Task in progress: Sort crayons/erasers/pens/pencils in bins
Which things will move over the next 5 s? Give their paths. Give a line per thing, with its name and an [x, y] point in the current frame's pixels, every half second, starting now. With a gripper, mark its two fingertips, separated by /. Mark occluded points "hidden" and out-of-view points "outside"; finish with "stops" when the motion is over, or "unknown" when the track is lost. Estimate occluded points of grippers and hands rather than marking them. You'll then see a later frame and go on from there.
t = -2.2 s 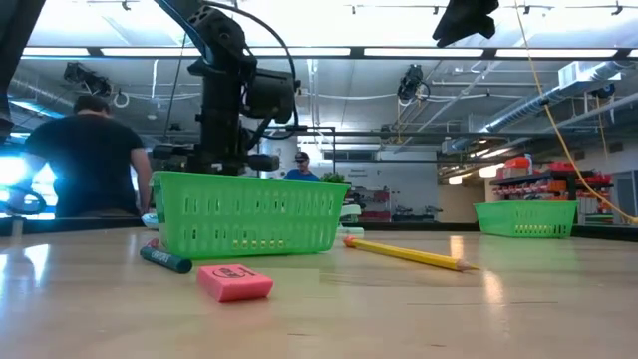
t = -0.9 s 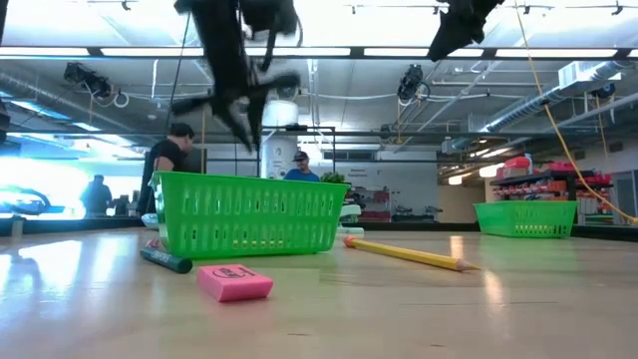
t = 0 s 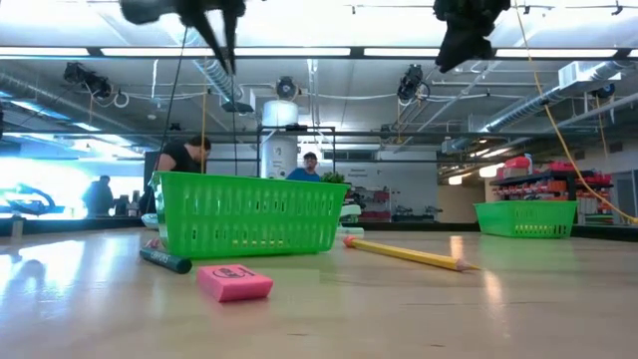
pink eraser: [234, 282] [234, 282] [234, 282] [234, 282] [234, 282] [234, 282] [234, 282] [235, 282] [237, 282] [245, 271] [262, 245]
robot's left gripper: [233, 75]/[237, 74] [190, 88]/[212, 87] [261, 58]/[271, 43] outside [242, 67]/[200, 59] [207, 138]/[155, 133] [279, 176]/[219, 180] [273, 206]/[176, 209] [286, 258]/[195, 268] [275, 281]/[202, 290] [258, 275]/[217, 279]
robot's right gripper: [436, 64]/[440, 72] [439, 65]/[443, 73] [478, 70]/[483, 79] [548, 3]/[554, 20] [547, 10]/[555, 23] [531, 25]/[538, 35] [529, 21]/[537, 31] [529, 10]/[537, 21] [524, 9]/[532, 20] stops

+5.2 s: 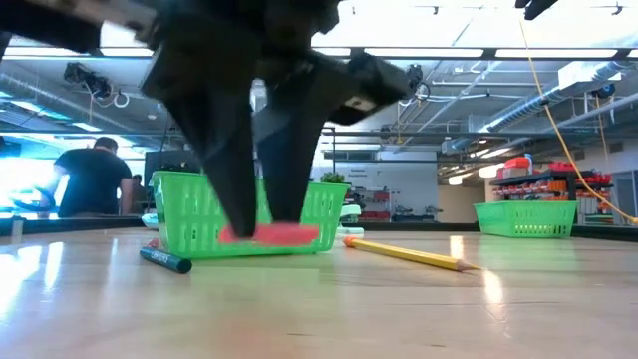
pink eraser: [268, 234] [282, 162] [288, 167] [294, 177] hidden [225, 236] [204, 240] stops
robot's left gripper: [283, 232]/[250, 232] [298, 152]/[282, 147] [306, 145]/[301, 141] [299, 174]/[297, 171] [262, 186]/[259, 183] [220, 228]/[213, 227] [220, 219]/[209, 217] [236, 210]/[220, 206] [346, 116]/[363, 100] [379, 141]/[411, 125] [323, 149]/[341, 143]
robot's right gripper: [523, 9]/[531, 20] [527, 9]/[535, 20] [530, 6]/[537, 18] outside/[549, 5] outside/[533, 3] outside/[521, 6] outside/[517, 9] [499, 13]/[509, 22] [522, 6]/[526, 16] outside/[531, 9] outside/[539, 6]

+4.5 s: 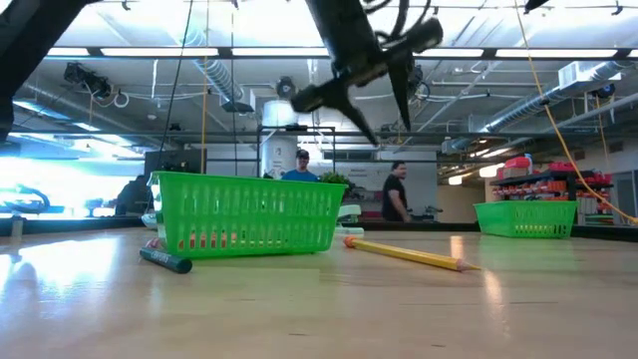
yellow pencil: [411, 255] [411, 255] [411, 255] [411, 255] [411, 255] [411, 255] [413, 255] [422, 254] [447, 203] [502, 111] [558, 76]
robot's left gripper: [379, 141]/[411, 125] [323, 149]/[341, 143] [320, 50]/[328, 41] [262, 36]/[264, 27] outside outside outside outside outside outside outside
robot's right gripper: outside/[531, 9] outside/[539, 6] outside/[522, 3] outside/[442, 15] [360, 85]/[389, 113] [380, 203]/[412, 213] [398, 261]/[428, 263] [419, 263]/[426, 263] [437, 235]/[442, 236] [466, 105]/[471, 107] [594, 68]/[603, 68]

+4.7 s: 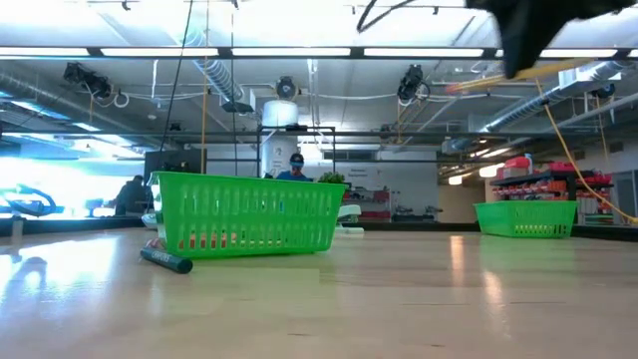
yellow pencil: [530, 73] [576, 78] [621, 83] [627, 115] [623, 153] [621, 185] [627, 189] stops
robot's left gripper: outside outside outside [208, 10]/[209, 8] [191, 22]/[192, 20] [190, 23]/[191, 21] [185, 20]/[186, 17] [134, 35]/[147, 22] [53, 94]/[79, 85] [80, 94]/[111, 86] [116, 119]/[143, 116]
robot's right gripper: [511, 83]/[517, 84] outside outside outside outside outside outside [606, 63]/[632, 73] [484, 27]/[506, 39] outside/[433, 7] outside

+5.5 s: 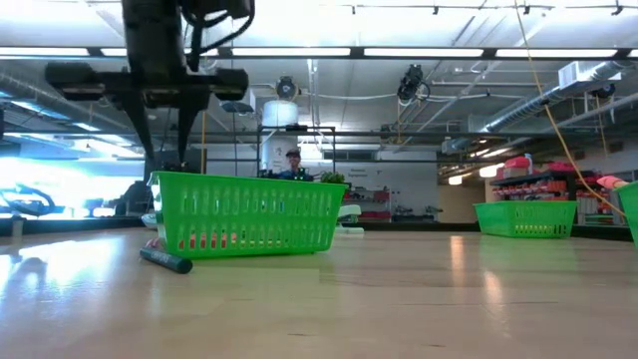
dark green crayon: [165, 260] [165, 260] [165, 260] [165, 260] [165, 260] [165, 260] [165, 260] [158, 261] [118, 265] [83, 268] [67, 270]
red crayon: [155, 244] [155, 244] [155, 244] [155, 244] [155, 244] [155, 244] [155, 244] [153, 245] [147, 247] [125, 241] [119, 219]
robot's left gripper: [155, 164]/[181, 162] [153, 195]/[177, 188] [133, 220]/[157, 215] [130, 240]/[154, 234] [134, 239]/[158, 234] [133, 239]/[157, 234] [134, 239]/[156, 234] [146, 238]/[162, 235] [138, 250]/[154, 249] [132, 251]/[141, 250] [116, 220]/[122, 221]

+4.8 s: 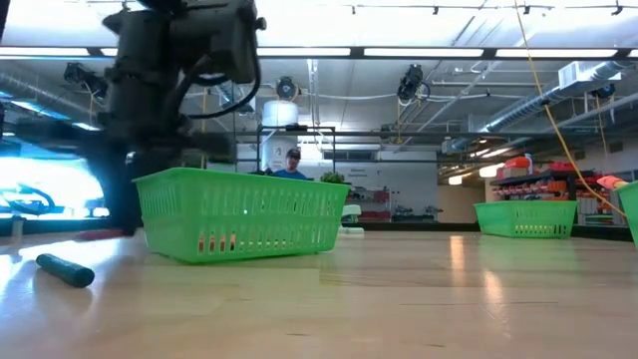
red crayon: [105, 234] [141, 197] [176, 160] hidden hidden hidden hidden hidden hidden hidden hidden
robot's left gripper: [121, 238]/[128, 238] [148, 193]/[154, 194] [186, 161]/[191, 162] [203, 169]/[208, 169] [215, 171]/[218, 172] [201, 199]/[205, 200] [210, 214]/[215, 214] [201, 218]/[215, 218] [256, 124]/[268, 116] [272, 22]/outside outside
robot's right gripper: outside outside/[418, 1] outside/[418, 1] outside outside outside outside outside outside outside outside

